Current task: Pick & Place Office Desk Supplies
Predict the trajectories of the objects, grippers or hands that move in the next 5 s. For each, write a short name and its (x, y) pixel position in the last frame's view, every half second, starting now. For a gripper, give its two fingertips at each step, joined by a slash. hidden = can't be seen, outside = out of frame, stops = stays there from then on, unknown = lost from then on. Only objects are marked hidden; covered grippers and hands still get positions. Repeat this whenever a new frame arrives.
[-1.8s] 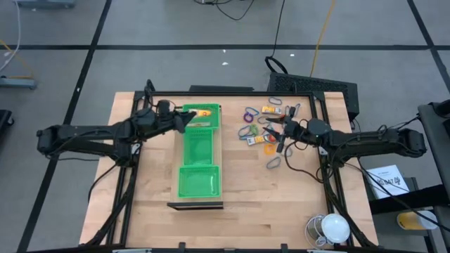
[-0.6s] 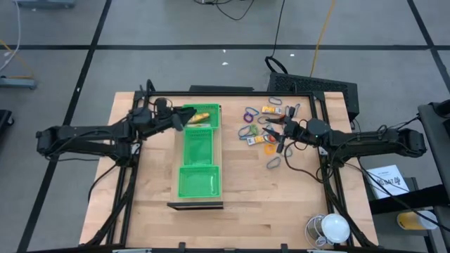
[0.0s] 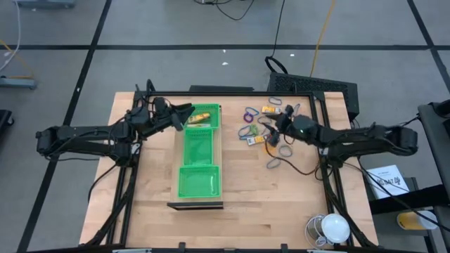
yellow glue packet: (271, 110) (271, 110) (271, 111) (270, 112) (270, 111) (271, 103) (261, 111) (251, 125) (248, 134) (247, 134) (246, 128)
robot's left gripper: (191, 104)/(195, 108) (191, 105)/(196, 109) (191, 106)/(196, 110) (191, 106)/(196, 110) (191, 106)/(196, 110) (191, 106)/(196, 110) (191, 106)/(196, 110) (191, 106)/(196, 110) (202, 115)/(203, 123) (227, 127)/(229, 134) (237, 123)/(241, 130)
robot's right gripper: (263, 122)/(266, 116) (268, 111)/(273, 104) (271, 118)/(276, 111) (269, 120)/(272, 114) (271, 118)/(273, 115) (271, 107)/(273, 104) (263, 118)/(264, 115) (254, 132)/(254, 128) (249, 141)/(247, 136) (245, 135)/(245, 129) (246, 128)/(247, 123)

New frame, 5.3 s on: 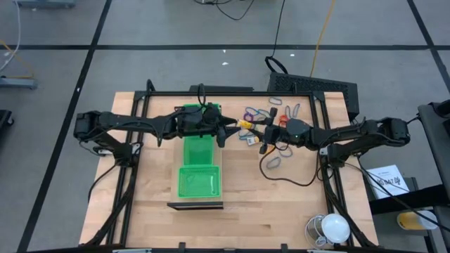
yellow glue packet: (246, 124) (245, 131) (245, 124) (244, 124) (238, 121) (229, 115) (219, 110) (211, 109) (205, 110) stops
robot's left gripper: (236, 120)/(240, 128) (236, 119)/(240, 125) (239, 121)/(243, 128) (240, 121)/(243, 125) (240, 119)/(241, 120) (229, 111)/(230, 112) (213, 107)/(214, 108) (198, 103)/(199, 104) (195, 108)/(196, 108) (199, 111)/(200, 111) (198, 111)/(200, 111)
robot's right gripper: (247, 129)/(248, 123) (245, 133)/(246, 128) (246, 127)/(247, 122) (246, 127)/(247, 122) (245, 127)/(247, 120) (253, 131)/(256, 121) (258, 128)/(261, 119) (260, 126)/(264, 117) stops

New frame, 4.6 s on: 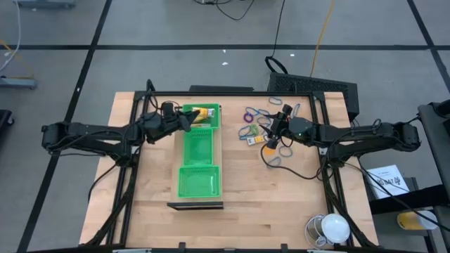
robot's left gripper: (199, 111)/(200, 111) (198, 110)/(200, 110) (198, 110)/(200, 110) (198, 110)/(200, 110) (200, 112)/(201, 113) (203, 114)/(204, 117) (197, 105)/(203, 112) (184, 101)/(189, 109) (191, 107)/(196, 116) (194, 110)/(200, 118) (194, 110)/(200, 118)
robot's right gripper: (260, 124)/(264, 116) (260, 124)/(264, 116) (260, 125)/(264, 116) (260, 125)/(264, 116) (260, 125)/(264, 116) (260, 125)/(264, 116) (260, 125)/(264, 116) (255, 136)/(257, 128) (257, 142)/(258, 135) (260, 146)/(261, 138) (259, 143)/(260, 139)

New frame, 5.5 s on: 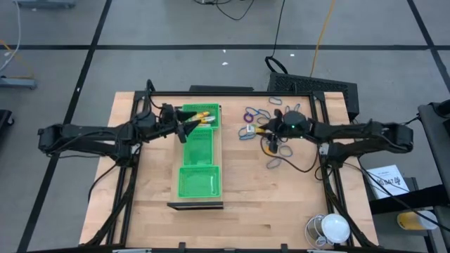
yellow glue packet: (255, 129) (252, 134) (250, 135) (253, 123) (253, 121) (246, 112) (229, 114) (212, 115) (202, 117) (201, 120) (202, 121)
robot's left gripper: (198, 114)/(202, 121) (210, 117)/(214, 129) (233, 119)/(238, 130) (246, 118)/(252, 127) (248, 118)/(252, 123) (241, 109)/(242, 111) (218, 108)/(219, 109) (197, 112)/(198, 113) (196, 113)/(197, 114) (194, 111)/(200, 115) (179, 99)/(184, 103)
robot's right gripper: (257, 133)/(258, 129) (253, 137)/(254, 133) (251, 136)/(251, 132) (254, 123)/(256, 119) (254, 122)/(256, 118) (257, 122)/(262, 113) (262, 125)/(267, 114) (262, 125)/(267, 114) (262, 125)/(267, 114) (262, 125)/(267, 114) (269, 115)/(277, 106)

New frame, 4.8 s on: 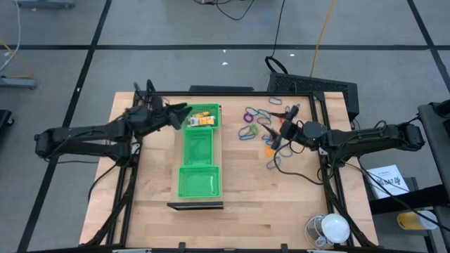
blue carabiner: (296, 110) hidden hidden hidden hidden hidden hidden hidden (277, 115) (264, 115) (250, 121)
blue carabiner: (288, 112) (288, 112) (288, 112) (288, 112) (288, 112) (288, 112) hidden hidden (280, 117) hidden (278, 119)
robot's left gripper: (186, 103)/(192, 107) (179, 98)/(184, 104) (183, 100)/(189, 107) (184, 101)/(190, 107) (184, 102)/(190, 109) (184, 102)/(190, 109) (184, 102)/(190, 109) (186, 104)/(192, 112) (186, 104)/(192, 112) (185, 103)/(191, 111) (203, 112)/(208, 121)
robot's right gripper: (263, 123)/(269, 113) (282, 105)/(291, 101) (288, 110)/(297, 107) (293, 116)/(301, 114) (295, 114)/(300, 113) (293, 114)/(298, 113) (295, 114)/(297, 114) (291, 117)/(291, 117) (281, 117)/(281, 117) (268, 115)/(268, 115) (254, 129)/(254, 129)

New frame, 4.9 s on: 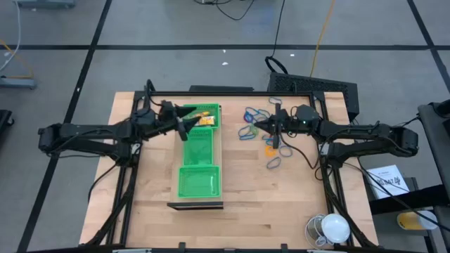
blue carabiner: (250, 119) (251, 129) (251, 139) (251, 143) (249, 144) (246, 144) (246, 143) (244, 139) (229, 138) (209, 143) (202, 143)
robot's left gripper: (198, 109)/(203, 118) (218, 117)/(220, 130) (239, 128)/(240, 142) (244, 131)/(244, 147) (243, 128)/(244, 145) (243, 130)/(244, 140) (244, 135)/(244, 135) (241, 132)/(241, 132) (228, 131)/(228, 131) (203, 138)/(203, 138) (200, 133)/(201, 136)
robot's right gripper: (255, 125)/(255, 125) (255, 139)/(255, 139) (256, 147)/(256, 147) (257, 151)/(257, 151) (253, 150)/(253, 150) (251, 151)/(251, 151) (251, 150)/(251, 150) (251, 152)/(249, 150) (251, 153)/(249, 147) (254, 145)/(252, 139) (254, 146)/(252, 140)

